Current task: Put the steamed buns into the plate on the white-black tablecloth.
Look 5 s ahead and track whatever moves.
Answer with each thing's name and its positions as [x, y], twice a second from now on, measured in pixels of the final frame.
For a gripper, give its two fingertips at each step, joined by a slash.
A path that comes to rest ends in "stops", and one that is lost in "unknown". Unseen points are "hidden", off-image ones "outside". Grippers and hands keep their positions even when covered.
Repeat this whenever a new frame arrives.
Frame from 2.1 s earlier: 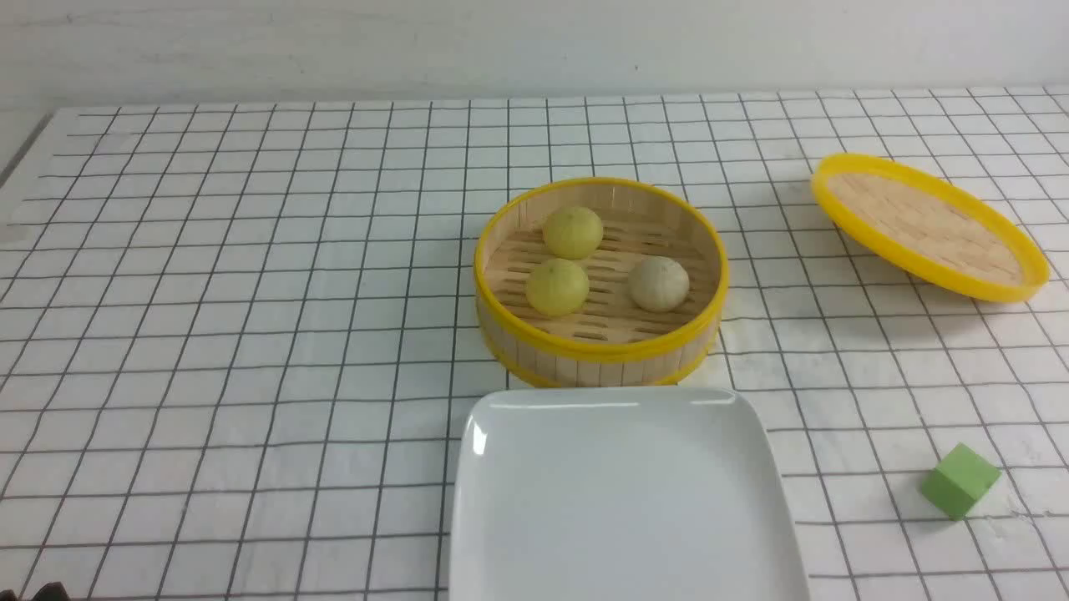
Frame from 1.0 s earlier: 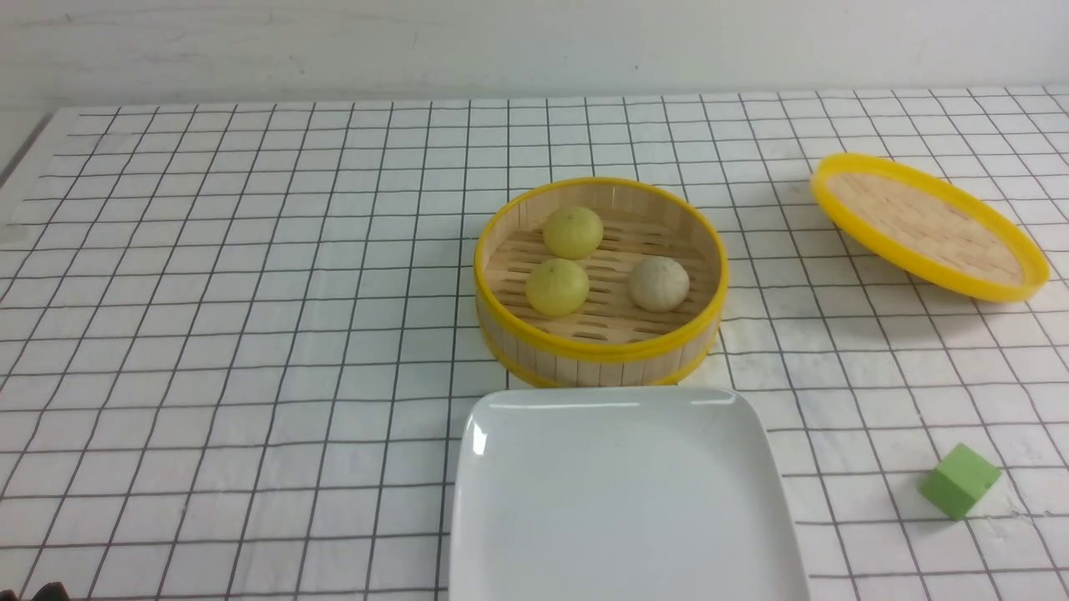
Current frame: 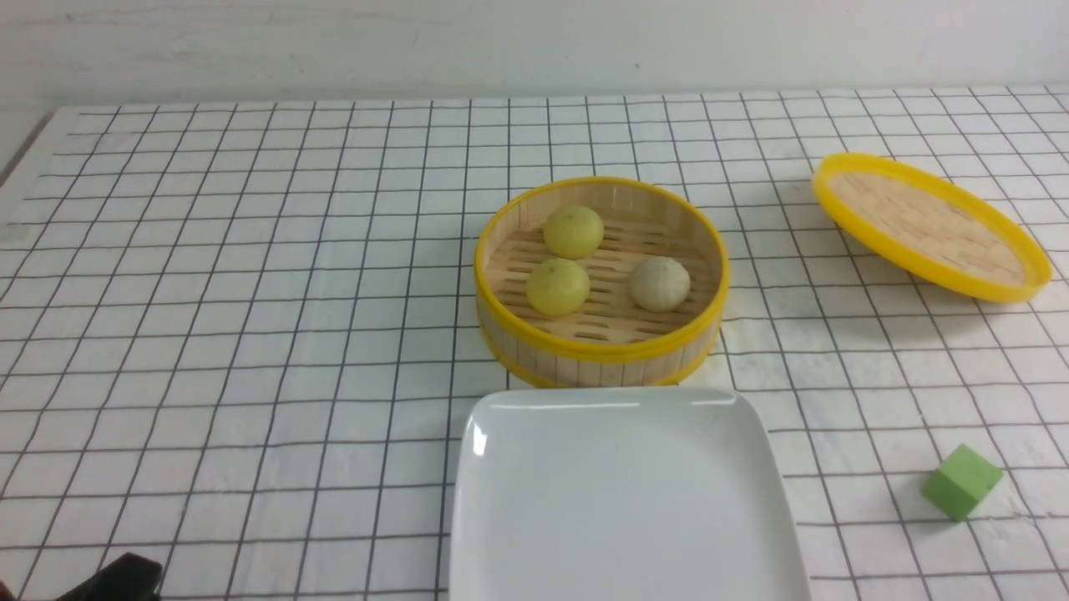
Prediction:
white steamed bun: [658, 284] [658, 284] [658, 284] [658, 284] [680, 260] [687, 386] [693, 486] stops
yellow steamed bun: [556, 287] [556, 287] [556, 287] [556, 287] [556, 287] [556, 287] [556, 287] [556, 287] [556, 287] [543, 265] [509, 210]
robot's left gripper: [135, 596]/[135, 568] outside outside outside outside outside [184, 588]/[222, 572] [343, 379]/[343, 379] [528, 272]/[560, 273] [550, 285]/[573, 288] [505, 157]/[508, 157]
robot's right gripper: outside outside [807, 416]/[809, 416] [660, 267]/[695, 260] [680, 238]/[684, 237] [680, 459]/[687, 457] [739, 408]/[809, 380] outside outside outside outside

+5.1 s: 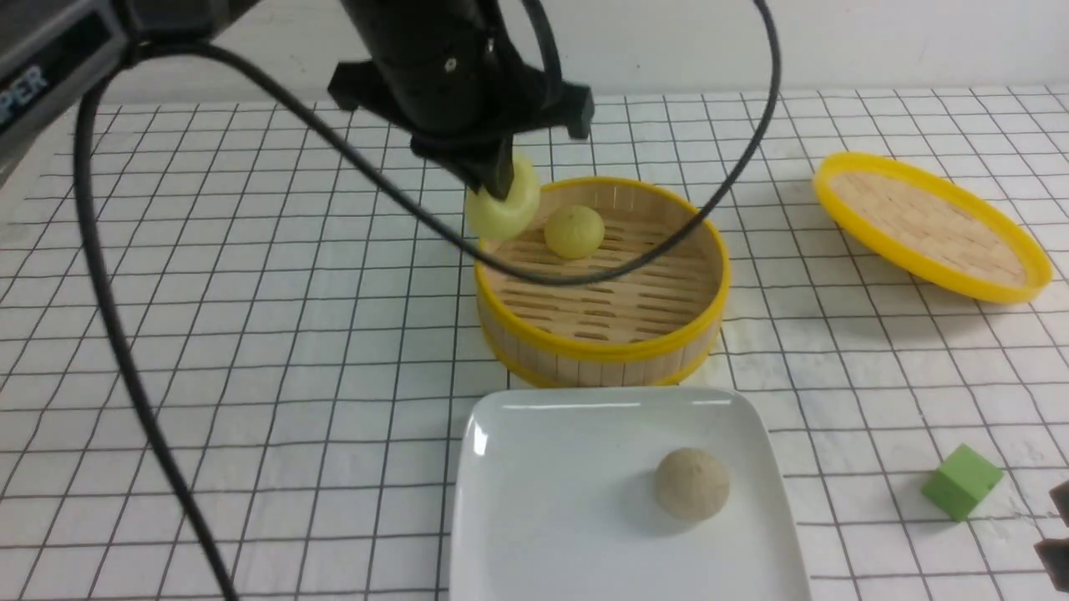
yellow steamed bun: [503, 199] [521, 338] [536, 449] [536, 449] [536, 449] [536, 449] [536, 449] hidden hidden [536, 449] [536, 449]
yellow steamed bun: [573, 232] [573, 232] [573, 232] [574, 232] [580, 200] [591, 42] [529, 396] [580, 553] stops
robot's left gripper: [493, 201]/[497, 201] [519, 422]/[547, 424] [531, 292]/[566, 295] [592, 207]/[603, 206] [551, 227]/[587, 224] outside [530, 375]/[533, 376] [581, 524]/[596, 530] [589, 452]/[646, 476] [581, 432]/[639, 458] [589, 432]/[635, 453]
robot's right gripper: [1067, 503]/outside [1067, 503]/outside [1066, 504]/outside [1051, 508]/[1062, 503] [1036, 511]/[1050, 505] [1026, 522]/[1043, 515] [1022, 528]/[1042, 520] [1039, 551]/[1061, 541] outside outside outside

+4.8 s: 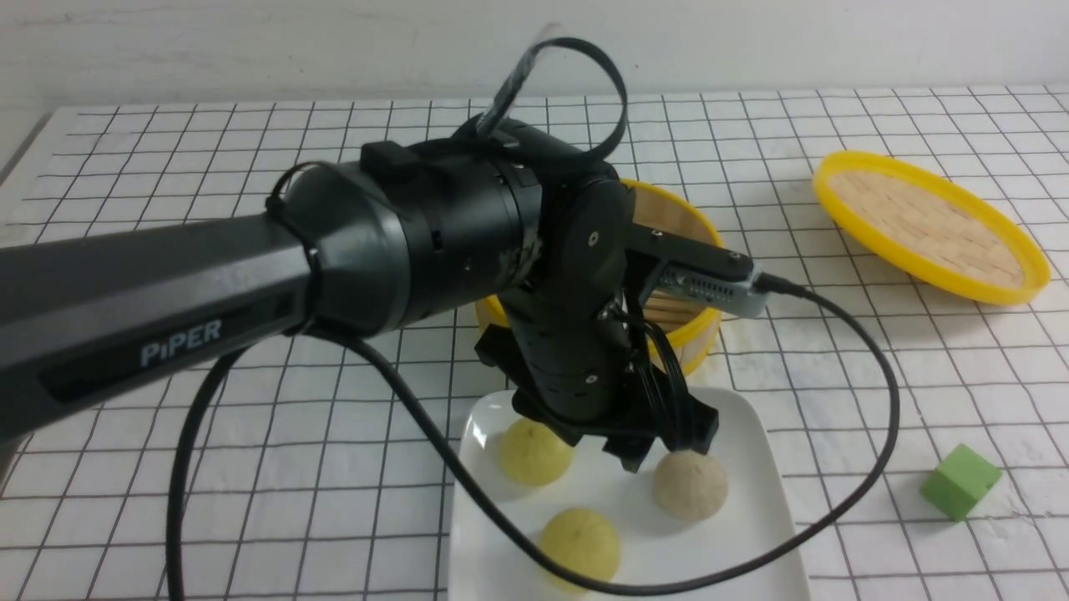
robot's left gripper: [585, 431]/[638, 455] [591, 430]/[623, 445] [570, 439]/[600, 453] [408, 308]/[409, 308] [109, 431]/[109, 431] [74, 506]/[74, 506] [60, 482]/[63, 481] [45, 552]/[52, 551] [36, 599]/[46, 599] outside outside

